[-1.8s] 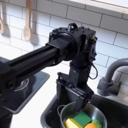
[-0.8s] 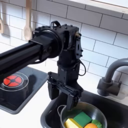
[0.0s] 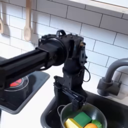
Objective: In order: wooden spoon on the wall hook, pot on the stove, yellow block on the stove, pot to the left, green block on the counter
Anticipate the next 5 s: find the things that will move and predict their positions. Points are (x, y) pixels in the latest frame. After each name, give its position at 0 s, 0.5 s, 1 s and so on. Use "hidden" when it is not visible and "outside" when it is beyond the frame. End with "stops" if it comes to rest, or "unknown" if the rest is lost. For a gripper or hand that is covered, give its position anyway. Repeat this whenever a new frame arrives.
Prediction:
silver metal pot: (83, 120) (83, 120) (83, 120) (83, 120) (83, 120) (83, 120) (82, 119) (81, 119) (77, 116) (72, 112) (73, 111)
yellow block: (73, 125) (73, 125) (73, 125) (73, 126) (73, 126) (72, 126) (72, 126) (71, 125) (67, 120) (65, 114) (69, 109)
green block: (82, 120) (82, 120) (82, 120) (83, 120) (83, 120) (83, 120) (83, 120) (82, 119) (77, 113) (74, 107) (75, 107)
toy carrot: (92, 127) (92, 127) (92, 127) (92, 127) (92, 127) (92, 127) (92, 126) (90, 126) (82, 124) (75, 121) (77, 121)
gripper: (75, 106) (71, 111) (70, 113) (68, 117) (66, 121) (65, 120) (62, 122) (61, 120) (60, 111) (63, 102) (59, 83)

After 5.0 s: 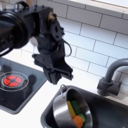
silver metal pot: (73, 111) (72, 111) (72, 112) (72, 111) (73, 111) (75, 113) (78, 116) (81, 118) (83, 120) stops
yellow block: (69, 109) (69, 110) (66, 113) (68, 111) (68, 111) (69, 115) (69, 119) (71, 122) (73, 124) stops
green block: (75, 107) (76, 108) (78, 109) (76, 108) (76, 108) (78, 111) (80, 114) (82, 117) (85, 120) stops
toy carrot: (77, 121) (77, 121) (74, 123) (77, 122) (77, 122) (80, 123) (84, 125) (87, 127) (90, 127) stops
gripper: (59, 83) (55, 79) (66, 94) (67, 94) (63, 88) (61, 88) (60, 90) (59, 96) (60, 103) (68, 108) (81, 116)

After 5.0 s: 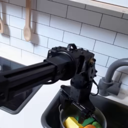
silver metal pot: (83, 120) (83, 120) (83, 120) (83, 120) (83, 120) (79, 117) (76, 113) (75, 107) (68, 95) (53, 90) (38, 87)
yellow block: (73, 124) (73, 124) (73, 124) (73, 125) (74, 125) (70, 120) (66, 113) (65, 104) (59, 91) (44, 87) (30, 86)
green block: (85, 120) (85, 120) (85, 120) (86, 120) (87, 121) (84, 117) (81, 112) (81, 107) (74, 94) (59, 87) (45, 83)
toy carrot: (90, 127) (90, 127) (90, 127) (90, 127) (90, 127) (83, 127) (75, 125) (73, 120) (66, 107) (54, 97) (42, 91)
gripper: (81, 116) (71, 114) (69, 113) (65, 121) (63, 122) (60, 118) (60, 108) (61, 98) (58, 82) (41, 76) (21, 81)

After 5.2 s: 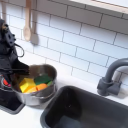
silver metal pot: (34, 85) (28, 88) (23, 91) (23, 92) (22, 93) (21, 94) (21, 94) (22, 96) (22, 99) (23, 101) (23, 101)
yellow block: (27, 86) (19, 88) (14, 89) (13, 90) (12, 90) (10, 92) (9, 94) (10, 96) (10, 99) (10, 101) (10, 101)
green block: (42, 80) (34, 85) (29, 88) (28, 88) (27, 89) (25, 89) (25, 89) (25, 91) (26, 94) (27, 96) (27, 96)
toy carrot: (38, 89) (32, 93) (27, 96) (26, 96) (25, 97) (25, 98) (27, 98) (28, 100) (28, 103) (29, 105) (29, 105)
gripper: (16, 82) (6, 84) (6, 83) (14, 75) (28, 81) (29, 89) (29, 92) (30, 92) (28, 96) (28, 94) (29, 88)

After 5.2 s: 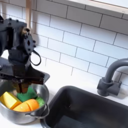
silver metal pot: (23, 101) (21, 101) (20, 101) (20, 102) (21, 105) (23, 101) (23, 97) (21, 92) (20, 94) (23, 100) (24, 100)
yellow block: (10, 101) (9, 101) (9, 100) (11, 101) (14, 101) (16, 97) (17, 93) (15, 91) (14, 93) (16, 94) (18, 89)
green block: (27, 96) (25, 95) (25, 95) (27, 96) (30, 99) (32, 96) (34, 91) (32, 86) (31, 89) (34, 97) (33, 98)
toy carrot: (29, 105) (26, 106) (25, 106) (24, 108) (23, 111) (25, 107) (26, 101) (22, 97) (19, 100) (22, 106) (22, 107)
gripper: (28, 91) (22, 101) (16, 95) (18, 99) (20, 102) (23, 99) (23, 94) (18, 93) (17, 94) (19, 95) (21, 86)

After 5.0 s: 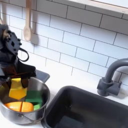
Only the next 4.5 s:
yellow block: (18, 89) (18, 74) (6, 62) (1, 65) (0, 74) stops
gripper: (21, 86) (25, 67) (12, 54) outside outside (1, 74) (2, 57) (21, 59) (43, 80) (38, 93)

